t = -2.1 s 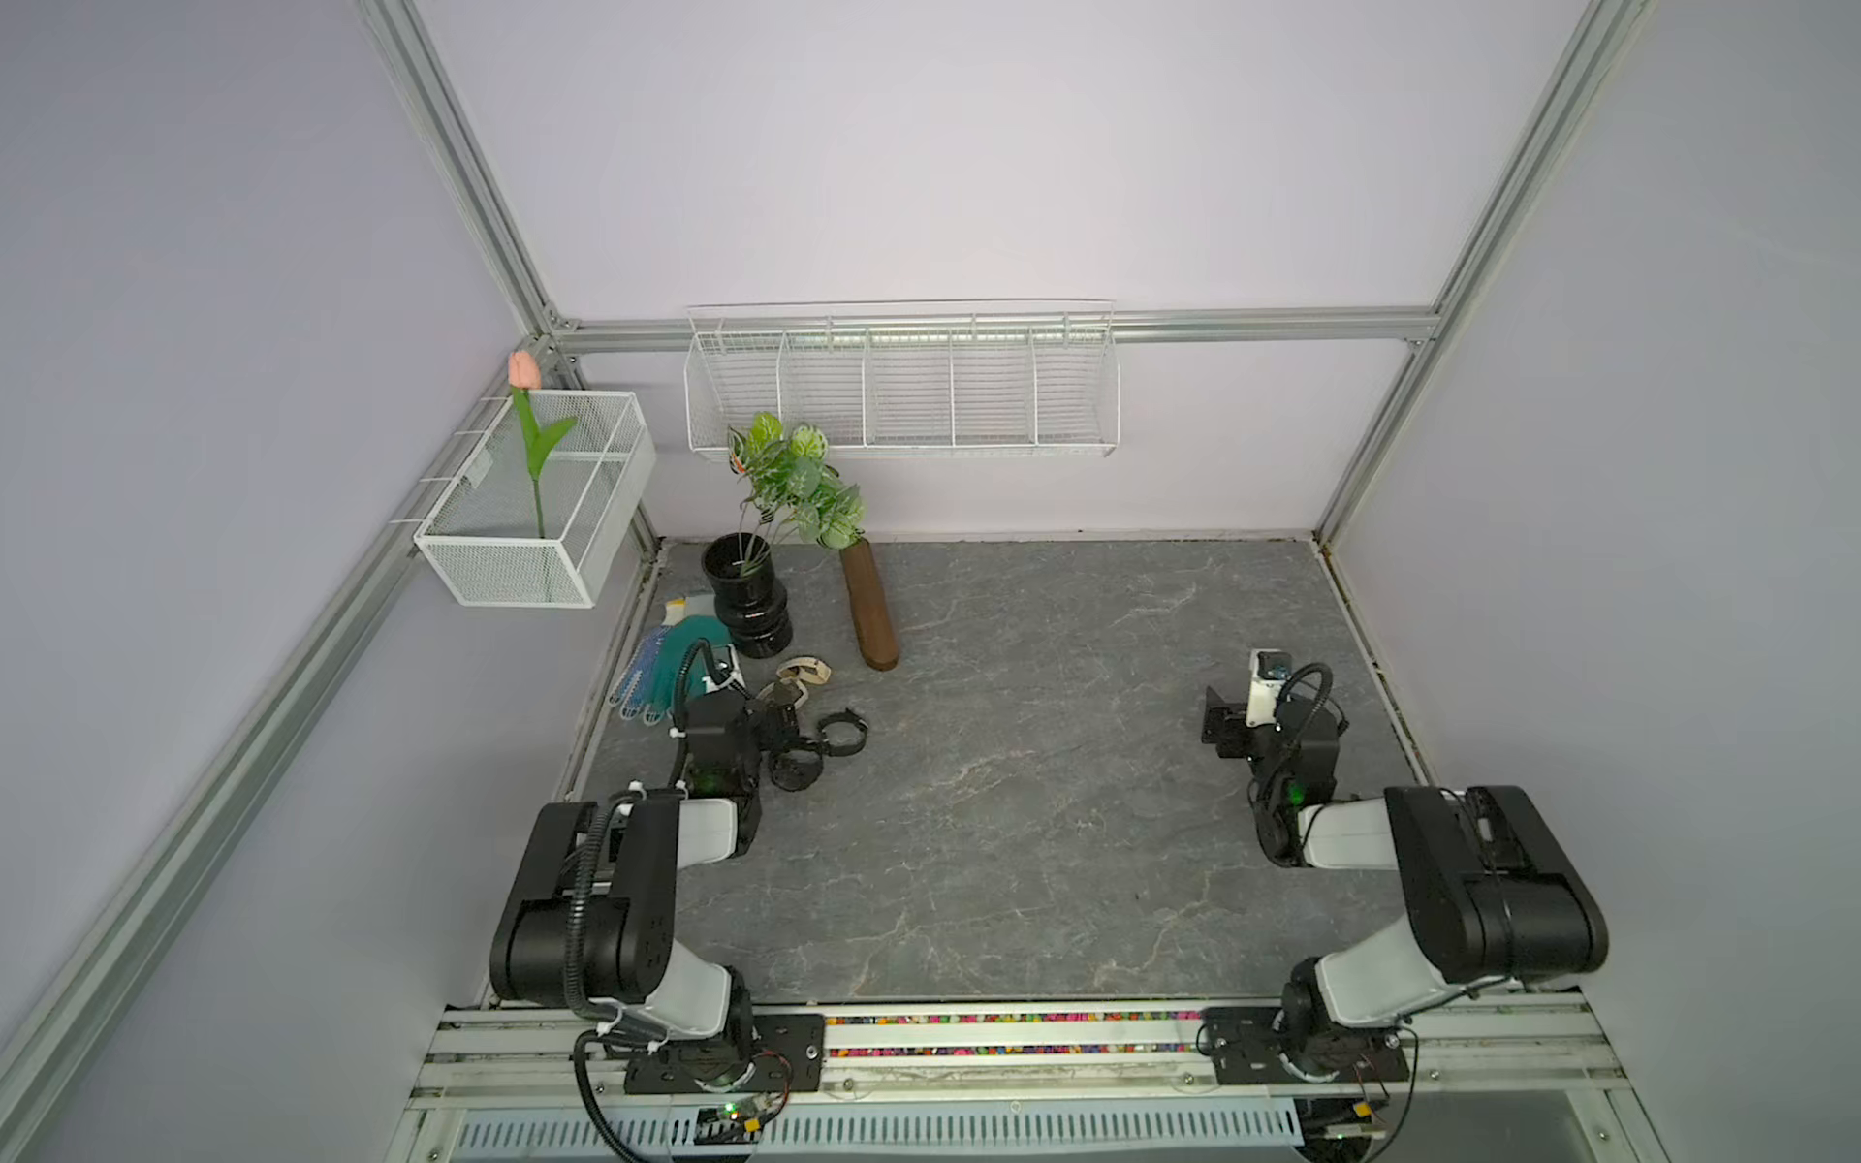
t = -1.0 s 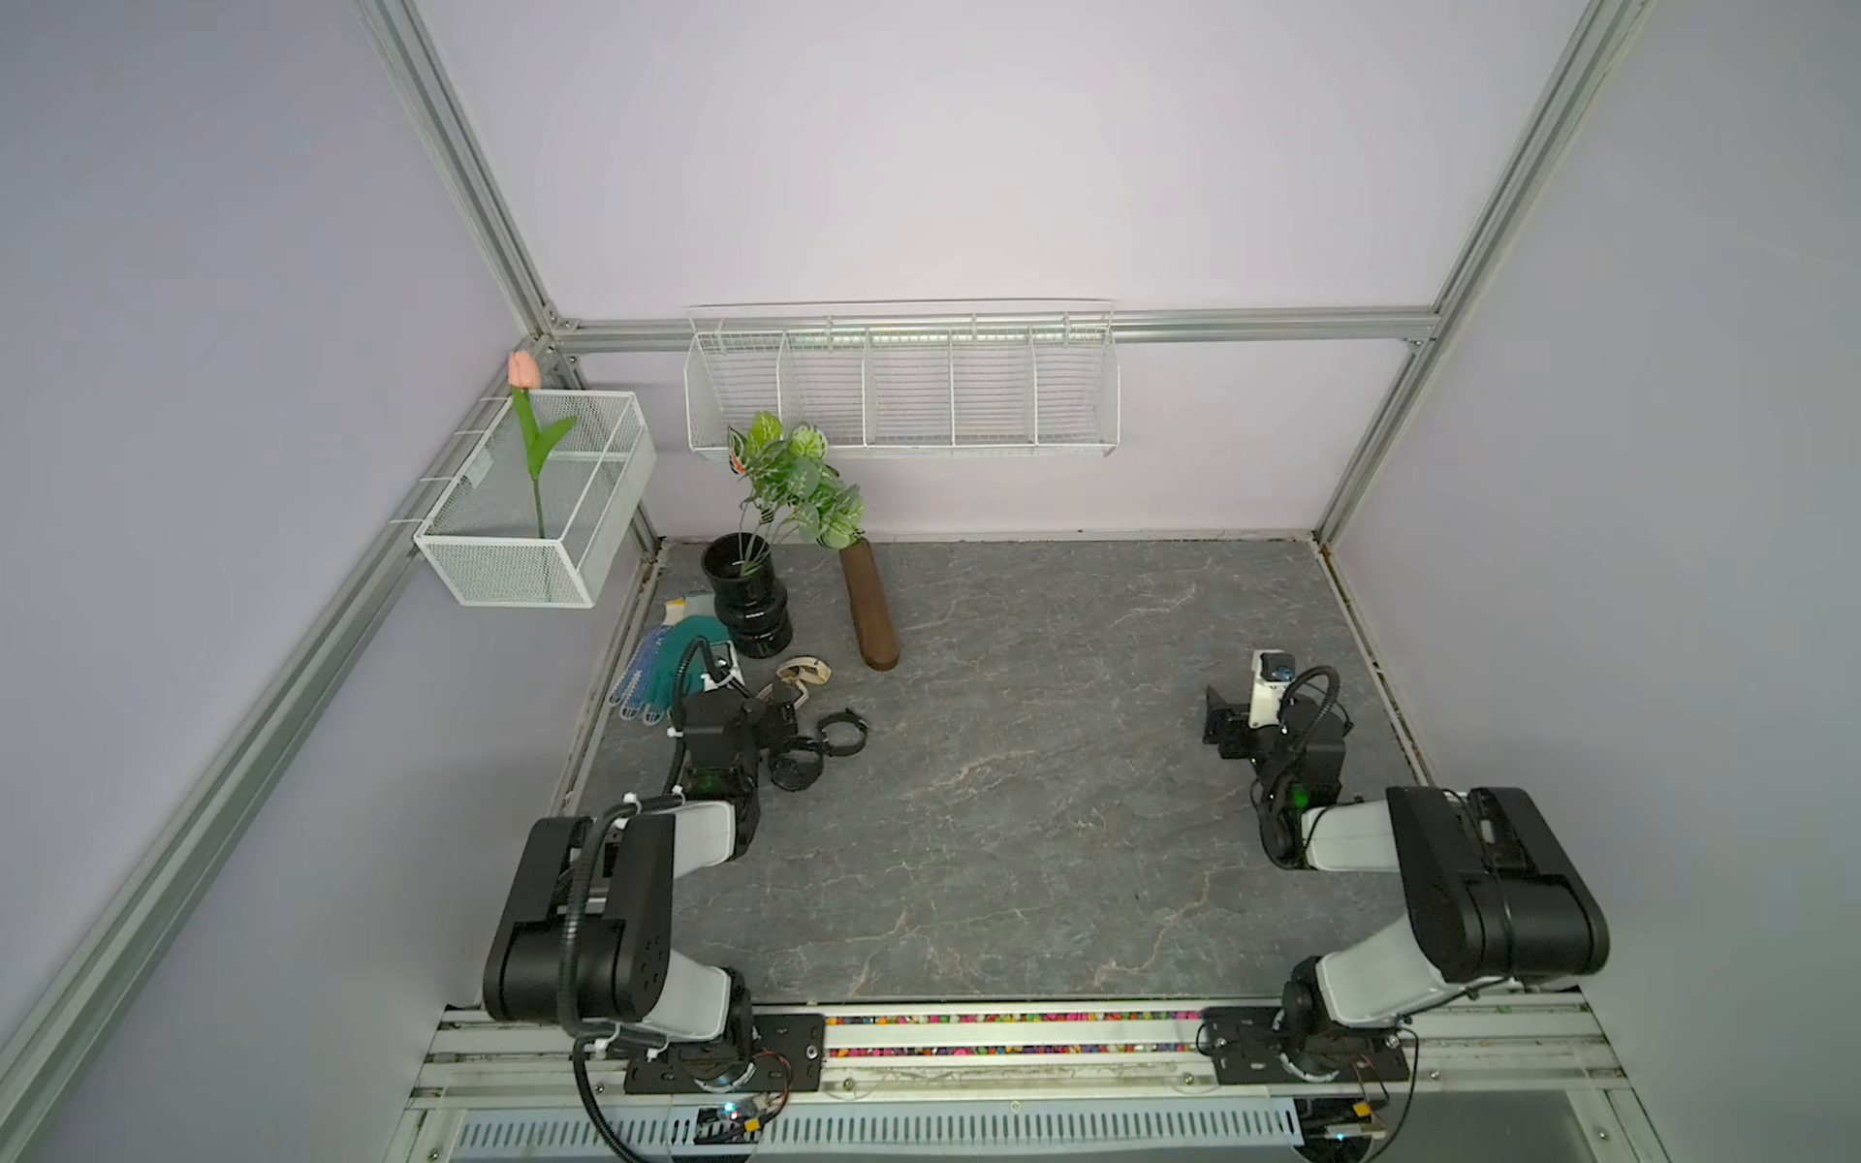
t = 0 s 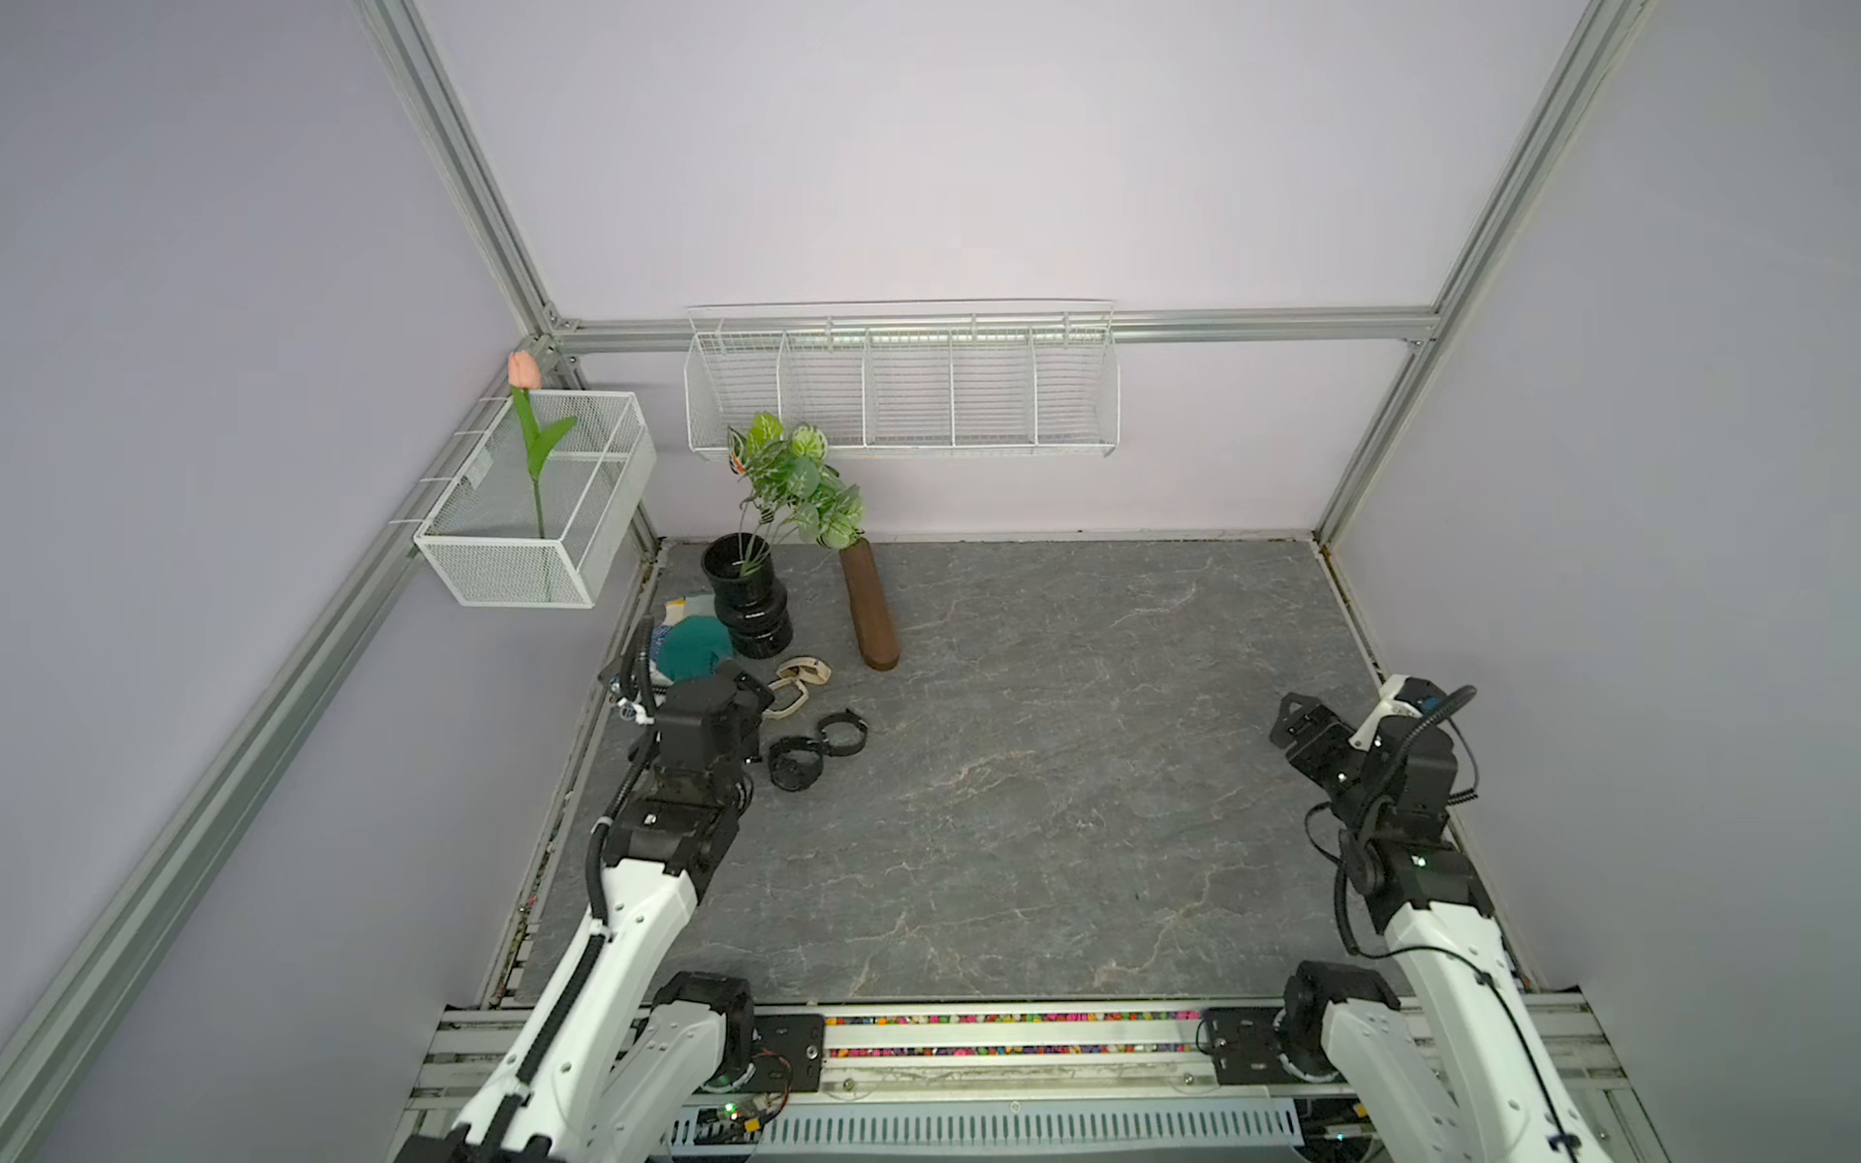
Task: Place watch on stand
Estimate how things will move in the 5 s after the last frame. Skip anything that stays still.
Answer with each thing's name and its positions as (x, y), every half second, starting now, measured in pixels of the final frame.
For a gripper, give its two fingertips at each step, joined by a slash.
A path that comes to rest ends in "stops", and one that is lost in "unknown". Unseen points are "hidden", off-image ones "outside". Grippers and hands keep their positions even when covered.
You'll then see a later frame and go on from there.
wooden watch stand: (869, 602) (869, 602) (869, 602) (869, 602) (871, 603) (878, 608) (918, 635) (995, 689) (1040, 723) stops
robot's left gripper: (668, 719)/(729, 662) (810, 628)/(884, 607) (849, 603)/(905, 600) (846, 612)/(894, 611) (860, 613)/(899, 613) (857, 620)/(889, 620) (909, 646)/(941, 656) (979, 690)/(1003, 716) (1003, 715)/(1023, 759) (960, 695)/(993, 742) (951, 696)/(994, 741)
robot's right gripper: (1289, 696)/(1341, 736) (1224, 708)/(1282, 737) (1198, 735)/(1255, 759) (1193, 736)/(1250, 759) (1193, 735)/(1250, 757) (1194, 742)/(1252, 763) (1203, 742)/(1262, 763) (1204, 754)/(1263, 777) stops

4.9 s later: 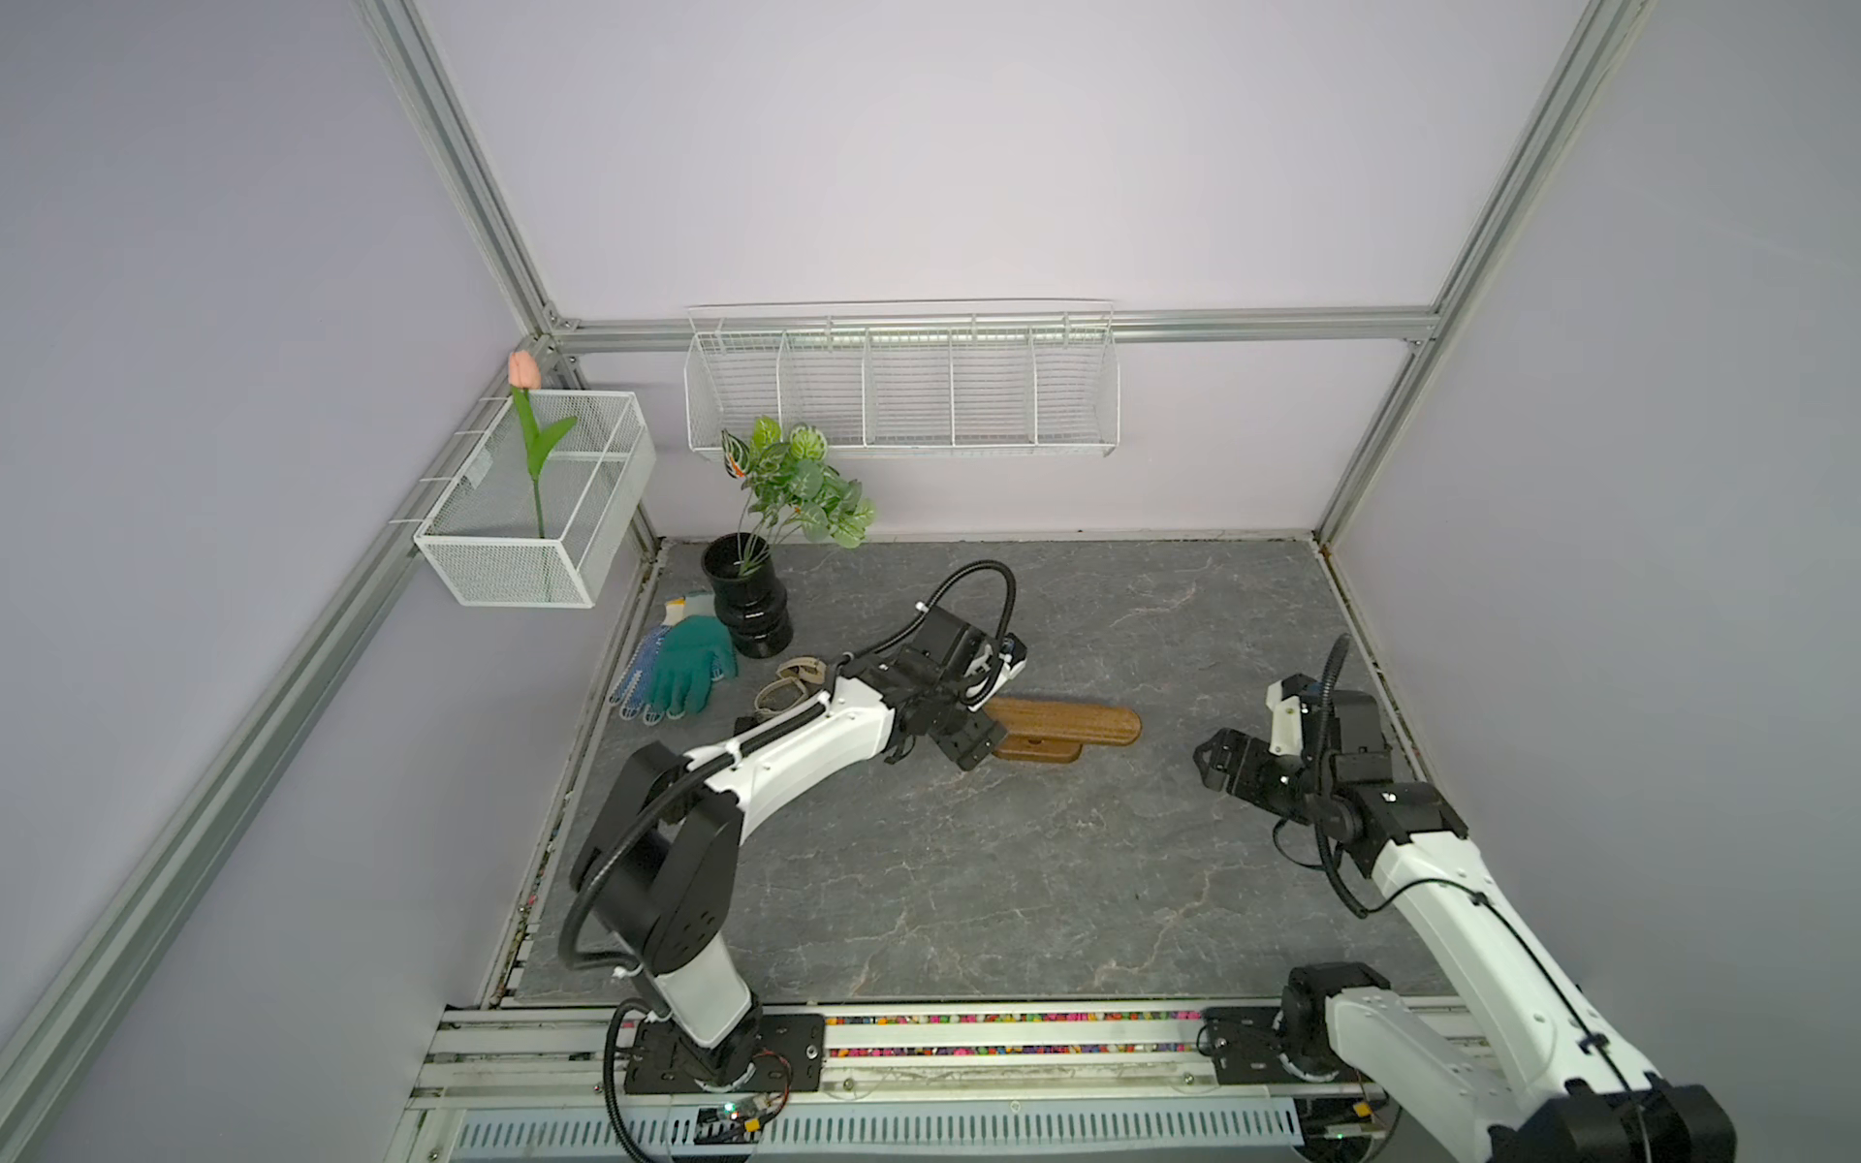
robot's left gripper: (957, 696)/(996, 742) (873, 667)/(936, 682) (766, 656)/(808, 637) (792, 653)/(826, 635) (802, 661)/(829, 644) (815, 667)/(830, 657) (820, 662)/(827, 657) (823, 652)/(835, 646) (823, 642)/(841, 634) (791, 671)/(811, 659) (788, 664)/(806, 654)
robot's right gripper: (1197, 754)/(1255, 777) (1141, 766)/(1200, 778) (1127, 762)/(1187, 768) (1131, 766)/(1192, 771) stops

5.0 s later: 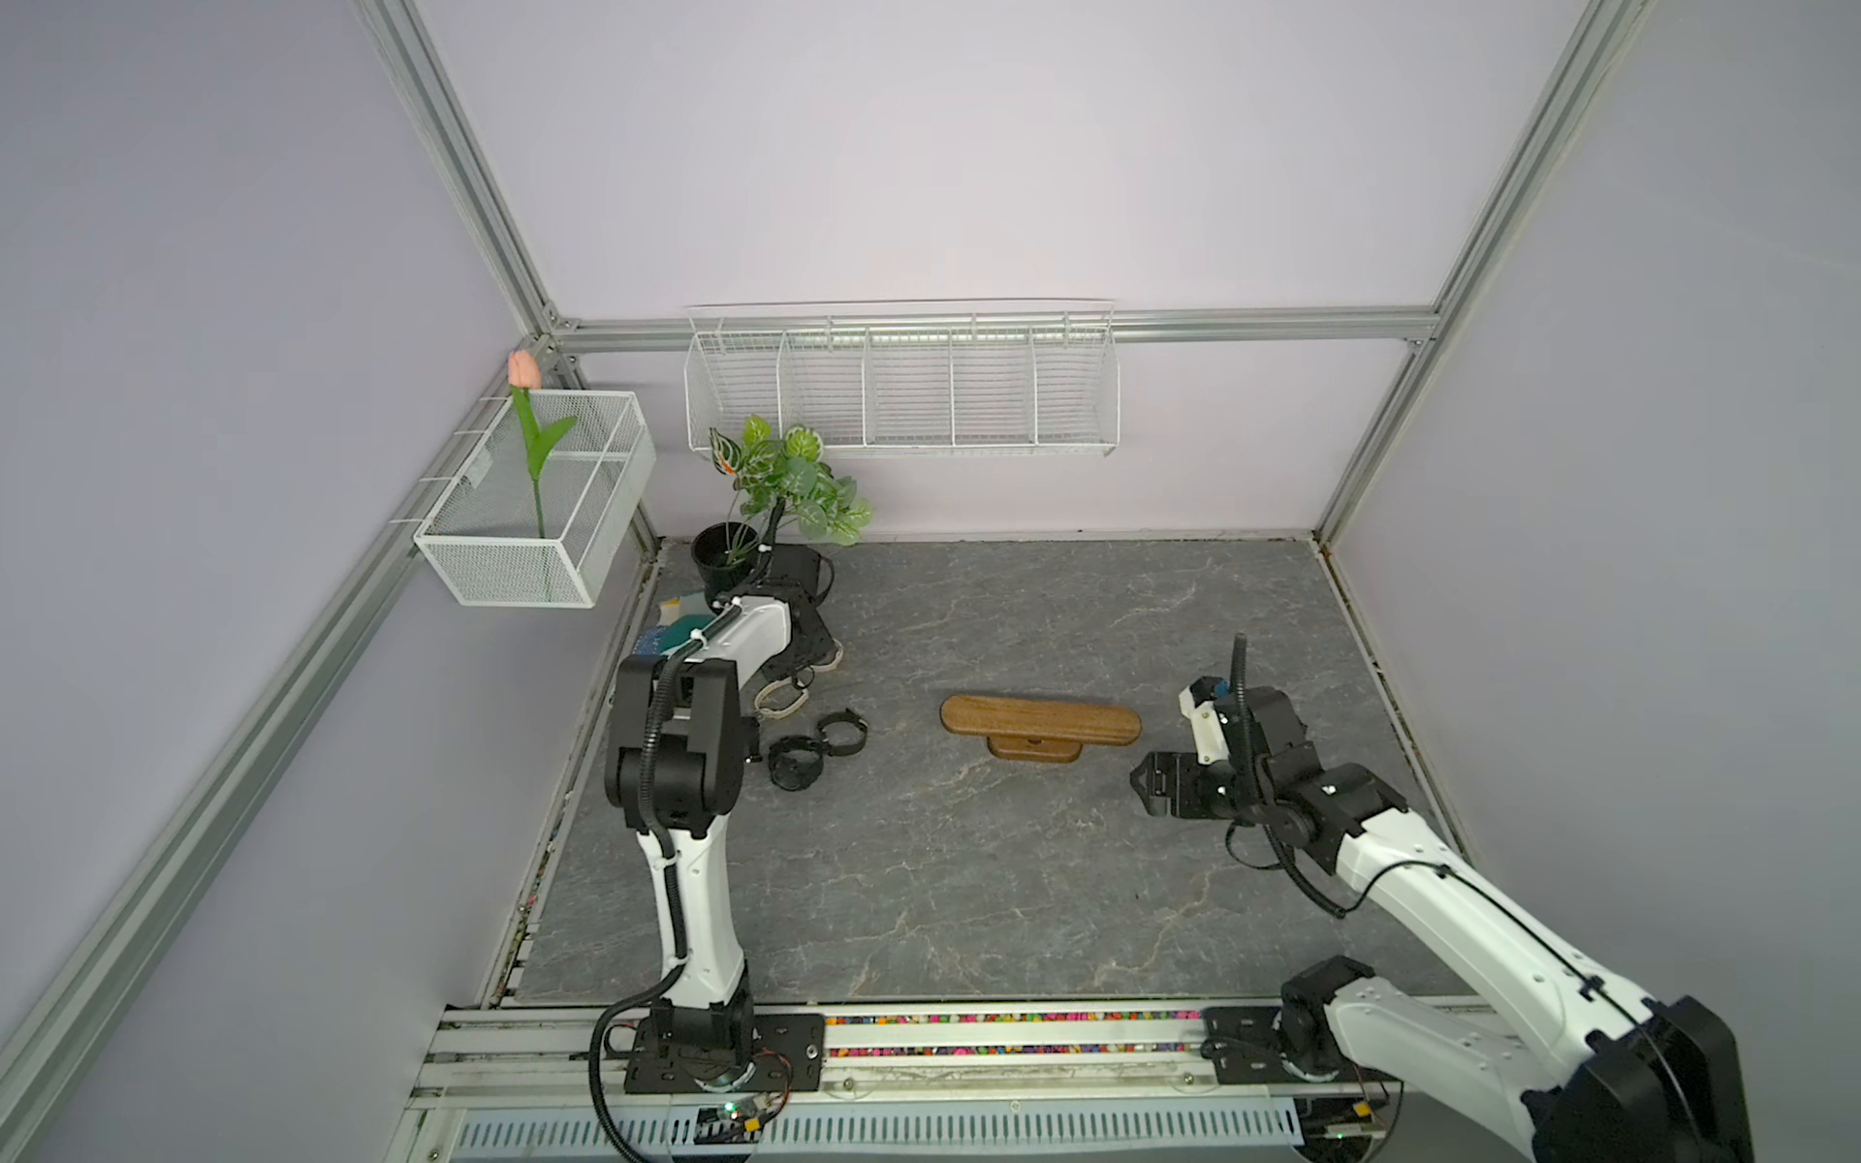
beige wristwatch: (805, 672) (811, 672) (873, 667) (936, 691) (968, 698) hidden hidden (1041, 707) (1064, 707) (1087, 707) (1090, 704)
robot's left gripper: (788, 664)/(806, 654) (809, 655)/(814, 653) (840, 662)/(845, 660) (896, 669)/(902, 668) (949, 679)/(955, 679) (970, 694)/(976, 694) (963, 708)/(991, 710) (976, 716)/(1022, 747) (996, 720)/(1028, 755) (1038, 743)/(1071, 776) (1057, 724)/(1086, 746)
robot's right gripper: (1132, 779)/(1192, 781) (1129, 780)/(1189, 782) (1083, 764)/(1131, 763) (1001, 719)/(1060, 722) (997, 718)/(1042, 727) (997, 721)/(1020, 727) (1030, 705)/(1033, 706) (1037, 701)/(1040, 700) (1047, 713)/(1050, 710) (1092, 685)/(1095, 685) (1097, 678)/(1099, 679)

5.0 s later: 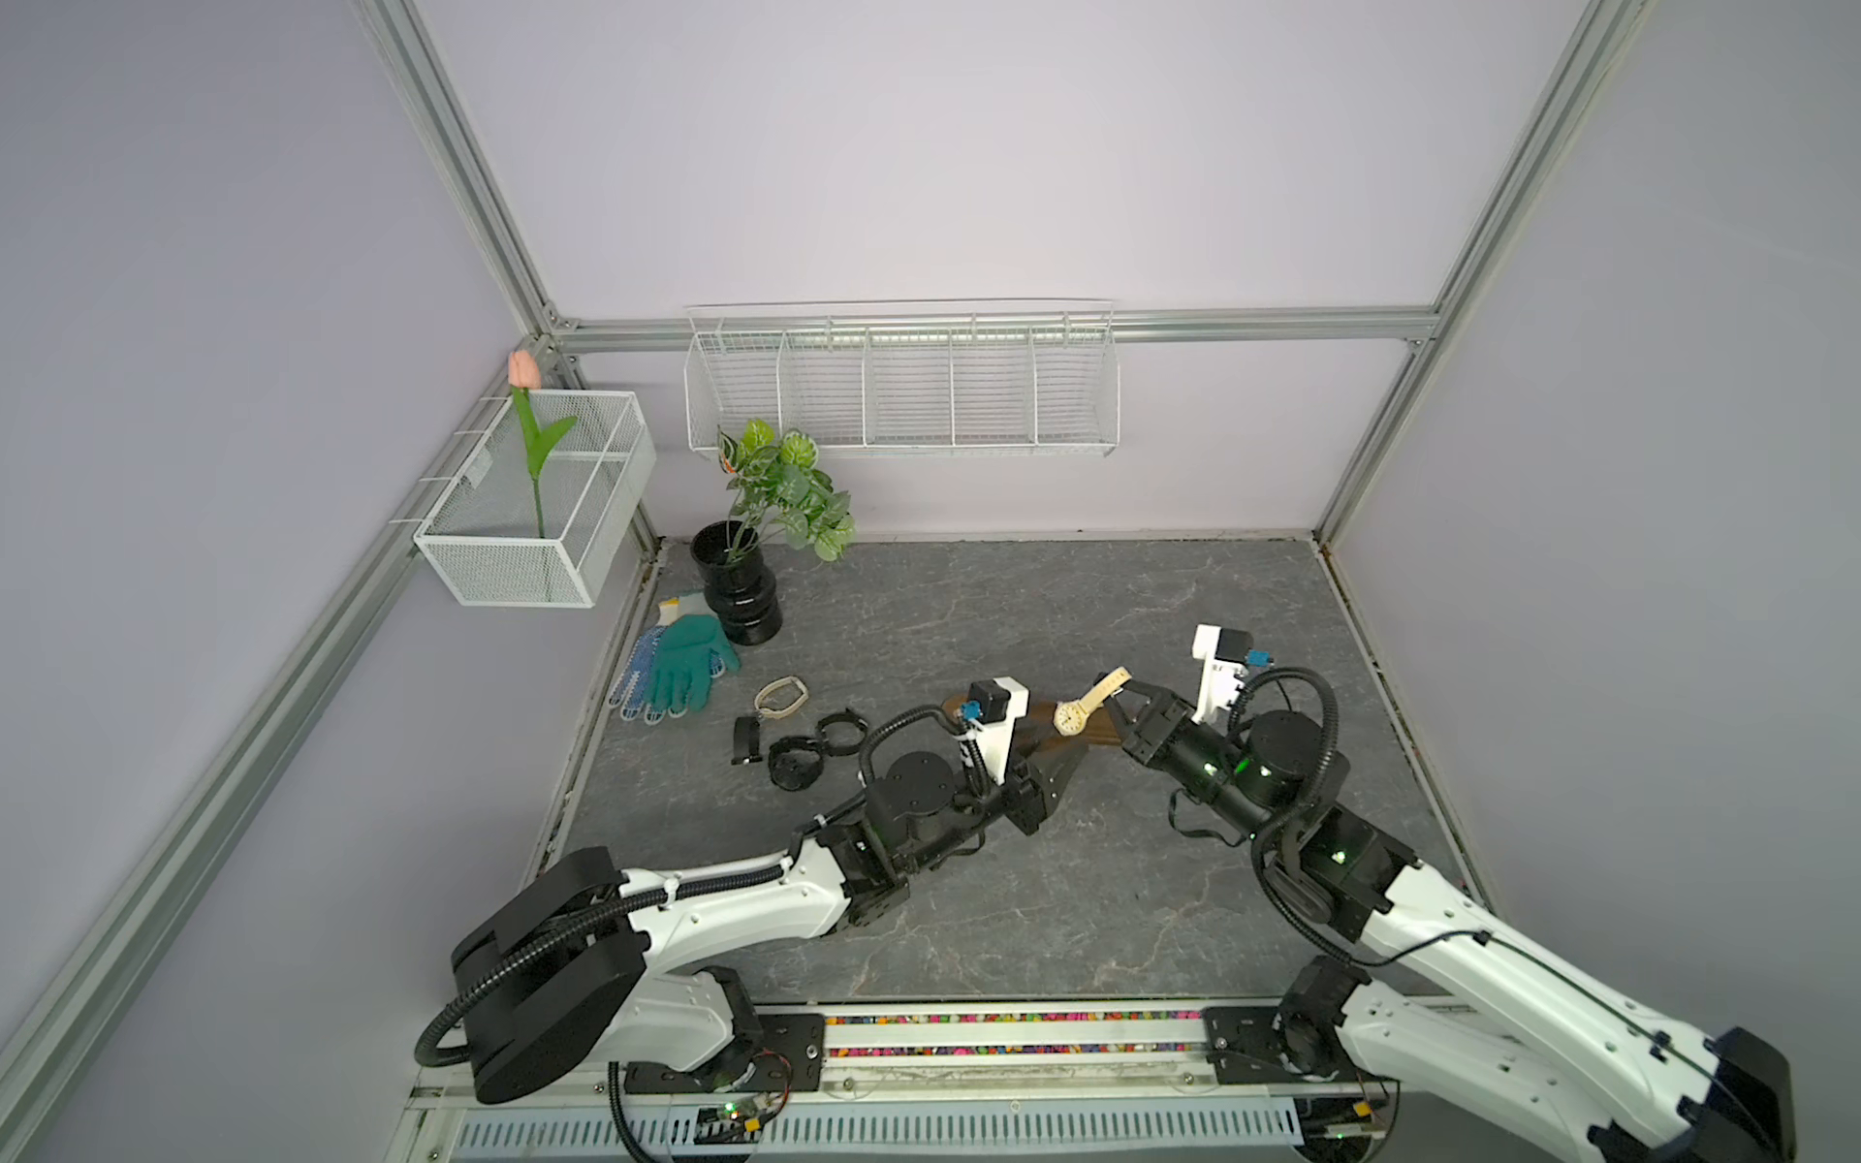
beige wristwatch: (1090, 704) (1085, 695) (1096, 698) (1090, 695) (1082, 695) (1088, 695) (1081, 695) (1074, 700) (1063, 729) (1053, 757) (1048, 782)
robot's left gripper: (1057, 724)/(1086, 746) (1060, 697)/(1081, 709) (1055, 704)/(1090, 723) (1068, 710)/(1101, 727) (1070, 704)/(1088, 713) (1065, 706)/(1083, 714) (1077, 713)/(1092, 720) (1064, 701)/(1076, 706) (1047, 700)/(1049, 701) (1029, 725)/(1030, 726) (1043, 764)/(1044, 766)
robot's right gripper: (1097, 678)/(1099, 679) (1096, 689)/(1098, 690) (1102, 682)/(1104, 684) (1099, 671)/(1101, 672) (1096, 682)/(1098, 683) (1100, 684)/(1102, 685) (1098, 686)/(1100, 687) (1086, 697)/(1088, 698) (1082, 710)/(1105, 712) (1083, 777)/(1125, 735) (1061, 815)/(1090, 774)

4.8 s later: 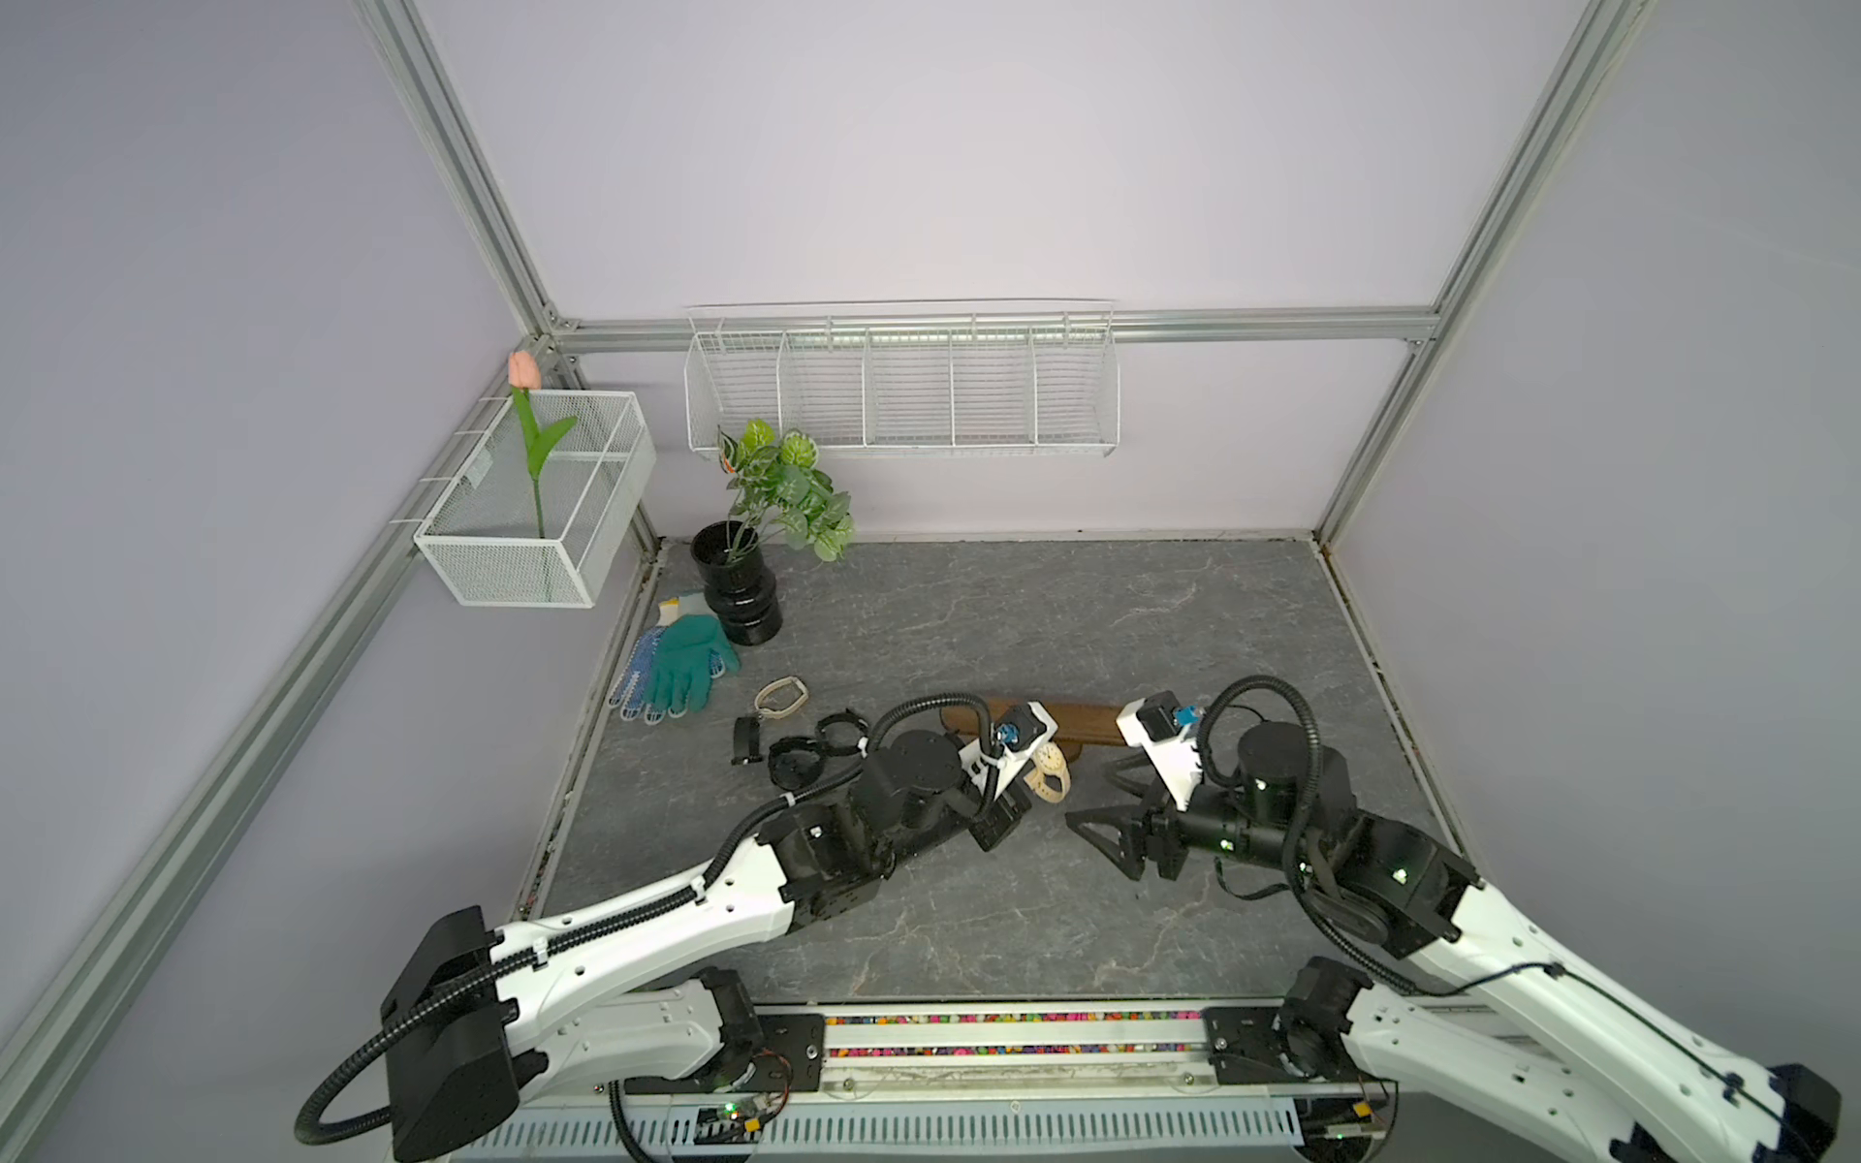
beige wristwatch: (1047, 773) (1049, 795) (1052, 816) (1053, 820) (1053, 820) (1086, 786) (1128, 744) (1160, 731) (1145, 723) (1128, 723) (1118, 725)
robot's left gripper: (1039, 752)/(1040, 754) (1051, 772)/(1052, 774) (1056, 787)/(1057, 789) (1058, 789)/(1058, 791) (1056, 788)/(1057, 790) (1040, 766)/(1054, 792) (967, 700)/(1004, 727) (902, 673)/(951, 681) (931, 696)/(978, 702) (940, 718)/(983, 723) (939, 719)/(980, 724)
robot's right gripper: (1068, 818)/(1099, 773) (1054, 812)/(1080, 777) (1053, 802)/(1074, 772) (1049, 804)/(1069, 777) (1049, 804)/(1063, 783) (1061, 783)/(1077, 766) (1116, 729)/(1139, 722) (1166, 714)/(1192, 714) (1140, 711)/(1164, 711) (1111, 715)/(1135, 715) (1108, 715)/(1132, 714)

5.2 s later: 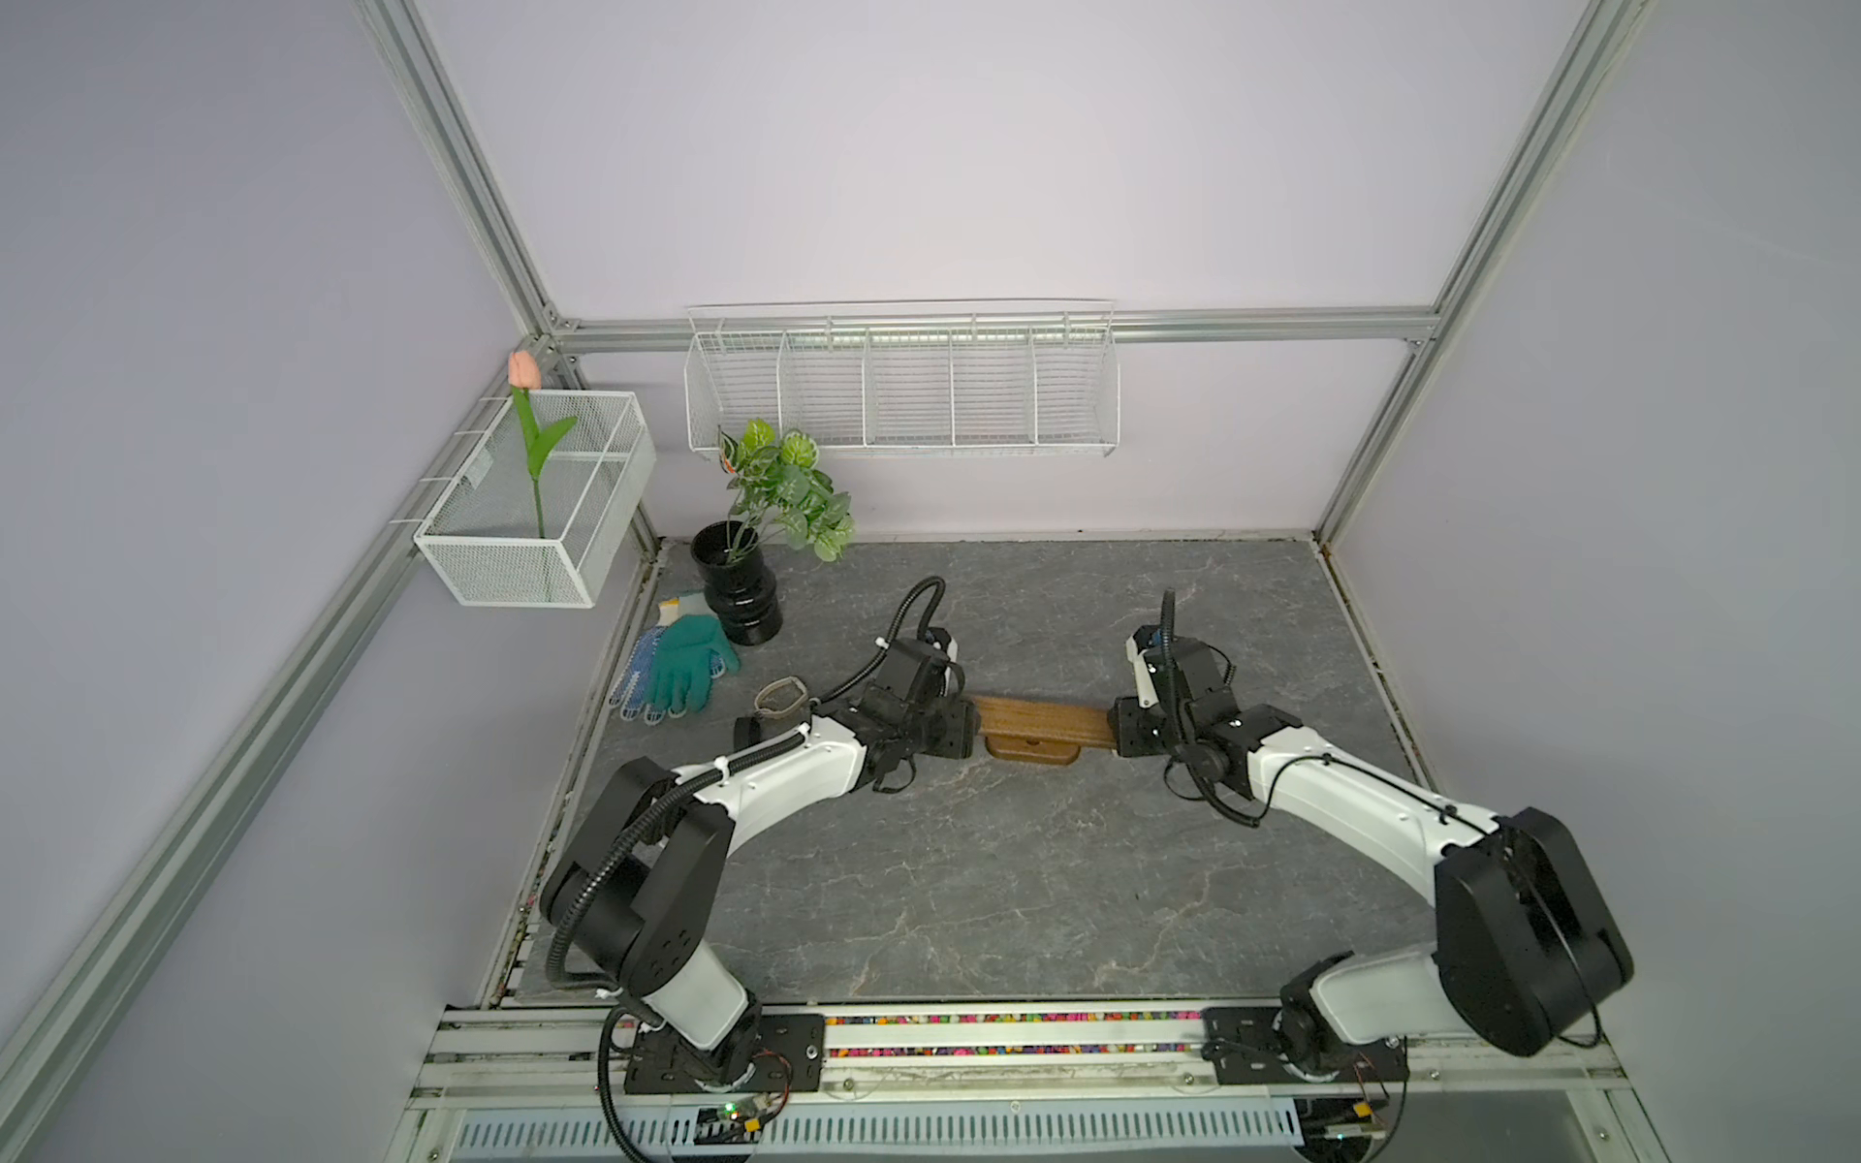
beige wristwatch: (1117, 727) (1120, 733) (1120, 739) (1122, 753) (1122, 756) (1122, 755) (1122, 753) (1117, 747) (1120, 744) (1093, 741) (1064, 741)
robot's left gripper: (940, 719)/(980, 725) (943, 720)/(982, 726) (944, 723)/(982, 728) (953, 729)/(991, 735) (927, 684)/(988, 692) (960, 678)/(1005, 685) (965, 686)/(1006, 693) (960, 703)/(1000, 709) stops
robot's right gripper: (1109, 718)/(1134, 716) (1111, 722)/(1136, 720) (1105, 731)/(1139, 727) (1102, 737)/(1135, 733) (1103, 738)/(1139, 733) (1105, 736)/(1140, 732) (1108, 744)/(1145, 741) (1104, 745)/(1139, 741) (1107, 740)/(1137, 737) (1083, 735)/(1112, 730) (1052, 735)/(1080, 728)

